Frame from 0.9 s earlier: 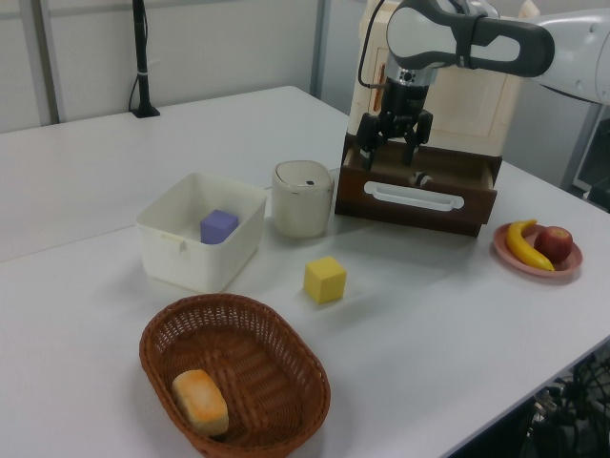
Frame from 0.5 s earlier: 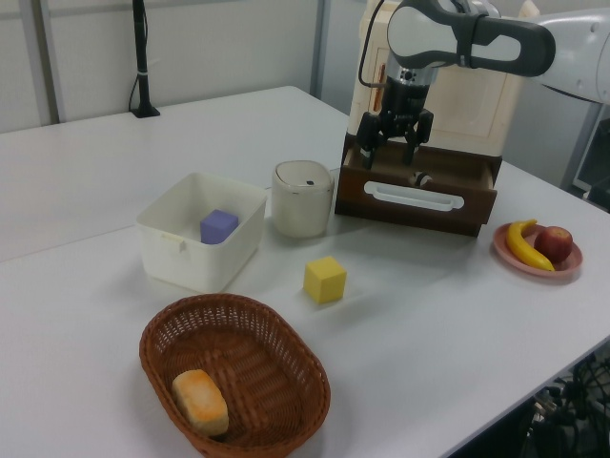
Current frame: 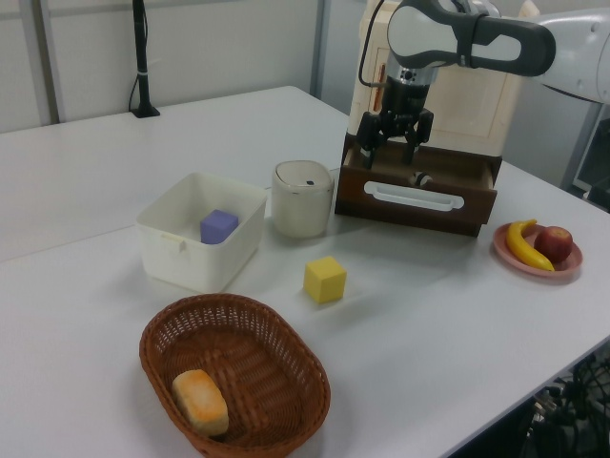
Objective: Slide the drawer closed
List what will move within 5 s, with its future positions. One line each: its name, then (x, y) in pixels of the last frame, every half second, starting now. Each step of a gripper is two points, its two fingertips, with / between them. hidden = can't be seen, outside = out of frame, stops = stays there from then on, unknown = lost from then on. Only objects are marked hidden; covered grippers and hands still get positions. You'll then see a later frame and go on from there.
brown drawer with white handle: (418, 183) (418, 183) (418, 183) (418, 183) (418, 183) (418, 183) (419, 179) (421, 171) (422, 166) stops
gripper: (405, 163)/(368, 167) (409, 160)/(373, 165) (402, 173)/(384, 176) (400, 195)/(400, 195) (408, 203)/(408, 203) (408, 203)/(408, 203) (405, 207)/(405, 207) (412, 194)/(411, 194) (414, 187)/(413, 187) (397, 194)/(397, 194) (388, 184)/(380, 186)

